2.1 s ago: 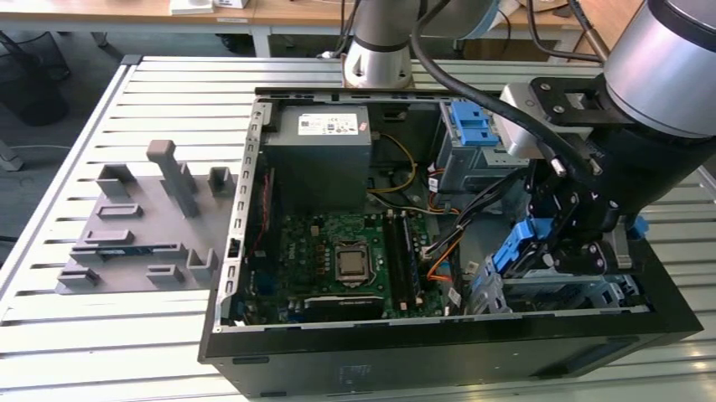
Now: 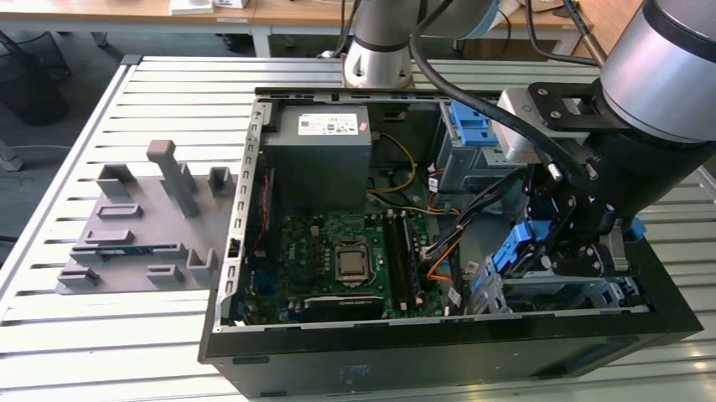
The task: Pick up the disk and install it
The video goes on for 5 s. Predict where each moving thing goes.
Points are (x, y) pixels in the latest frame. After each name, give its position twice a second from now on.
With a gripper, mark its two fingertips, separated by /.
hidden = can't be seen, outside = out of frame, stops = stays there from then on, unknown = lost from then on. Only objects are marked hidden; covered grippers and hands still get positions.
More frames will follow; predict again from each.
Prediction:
hard drive in blue caddy: (546, 259) (545, 261) (543, 263) (542, 264) (534, 280) stops
black robot gripper: (508, 275)/(517, 240) (508, 275)/(516, 241) (508, 275)/(515, 243) (508, 276)/(515, 244) (517, 273)/(515, 239) (522, 265)/(518, 242) (521, 261)/(519, 249) stops

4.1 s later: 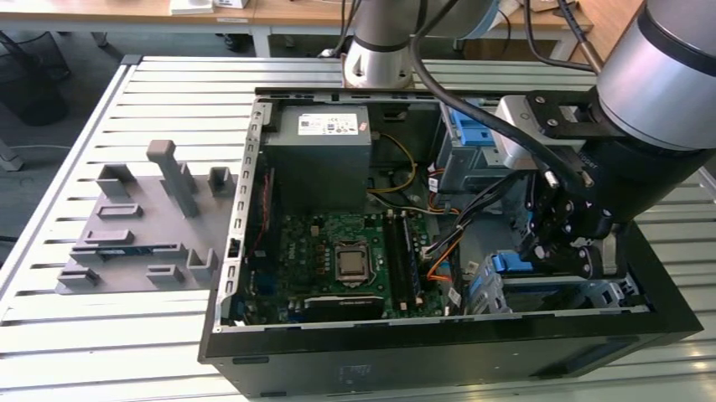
black robot gripper: (520, 259)/(519, 252) (522, 259)/(521, 252) (524, 258)/(523, 252) (527, 257)/(526, 250) (531, 257)/(530, 250) (536, 258)/(535, 251) (540, 257)/(539, 250) (545, 255)/(544, 248) (550, 253)/(548, 246) (554, 250)/(553, 243) (559, 248)/(557, 241)

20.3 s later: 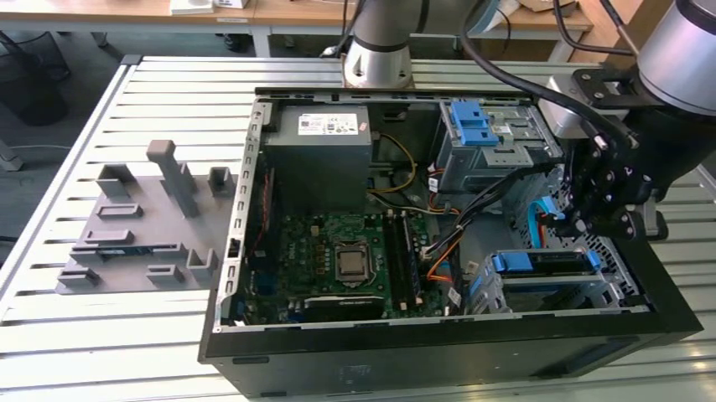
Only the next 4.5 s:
black robot gripper: (556, 233)/(554, 224) (557, 237)/(555, 228) (557, 239)/(555, 230) (557, 241)/(555, 232) (558, 243)/(556, 234) (559, 245)/(557, 236) (560, 247)/(557, 239) (560, 250)/(558, 241) stops

